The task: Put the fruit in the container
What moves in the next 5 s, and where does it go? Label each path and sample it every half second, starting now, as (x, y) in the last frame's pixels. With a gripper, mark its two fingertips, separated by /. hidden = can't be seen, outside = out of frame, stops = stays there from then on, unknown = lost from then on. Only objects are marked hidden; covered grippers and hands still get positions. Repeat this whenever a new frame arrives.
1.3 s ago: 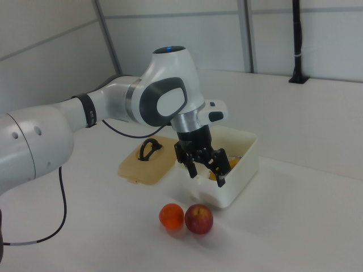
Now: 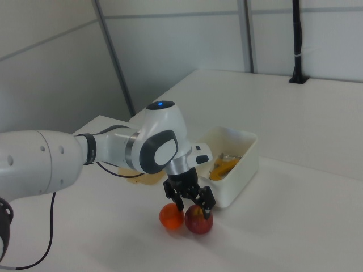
red apple: (199, 219) (201, 218) (203, 197) (206, 162) (211, 164) (217, 177) (218, 180) (218, 180) (219, 180) (220, 180) (222, 180)
orange: (172, 216) (172, 216) (172, 216) (172, 216) (172, 216) (172, 216) (172, 215) (172, 213) (174, 209) (184, 197) (194, 185)
gripper: (208, 217)/(183, 210) (211, 225)/(189, 221) (210, 197)/(188, 191) (214, 164)/(193, 157) (218, 167)/(196, 157) (191, 193)/(167, 186) (178, 213)/(154, 207) (180, 221)/(157, 218) (181, 213)/(162, 211) (188, 177)/(169, 174) (206, 158)/(187, 152)

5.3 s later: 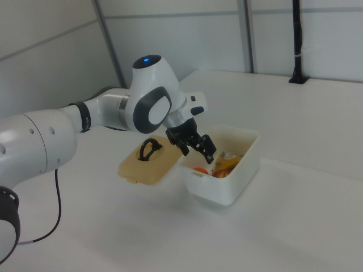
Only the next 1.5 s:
gripper: (211, 162)/(188, 155) (213, 170)/(190, 160) (213, 172)/(189, 163) (213, 174)/(190, 165)

